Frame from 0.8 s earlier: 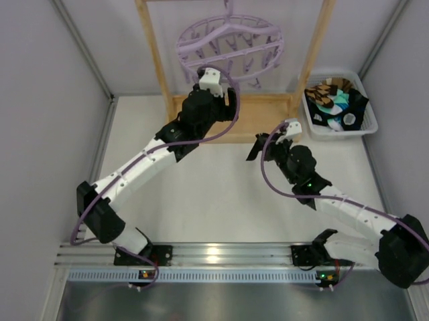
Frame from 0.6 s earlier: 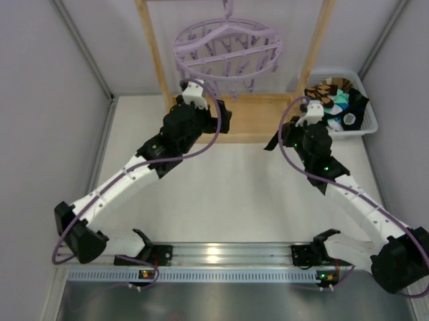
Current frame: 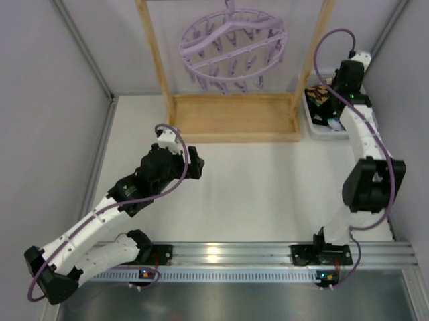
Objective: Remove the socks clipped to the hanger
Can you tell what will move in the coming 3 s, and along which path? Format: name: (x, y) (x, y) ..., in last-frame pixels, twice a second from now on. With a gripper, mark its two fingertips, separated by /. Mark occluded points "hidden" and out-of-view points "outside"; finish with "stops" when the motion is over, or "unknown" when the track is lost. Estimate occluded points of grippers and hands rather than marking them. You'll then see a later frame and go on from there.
robot's left gripper: (179, 159)/(203, 162) (159, 168)/(183, 173) (139, 165)/(165, 163) (132, 166)/(157, 161) (132, 167)/(156, 163) (129, 169)/(154, 166) (129, 169)/(154, 166)
robot's right gripper: (338, 90)/(338, 91) (326, 104)/(328, 104) (329, 89)/(349, 96) (308, 112)/(336, 116) (312, 143)/(342, 144) (313, 153)/(344, 153) (315, 153)/(346, 155)

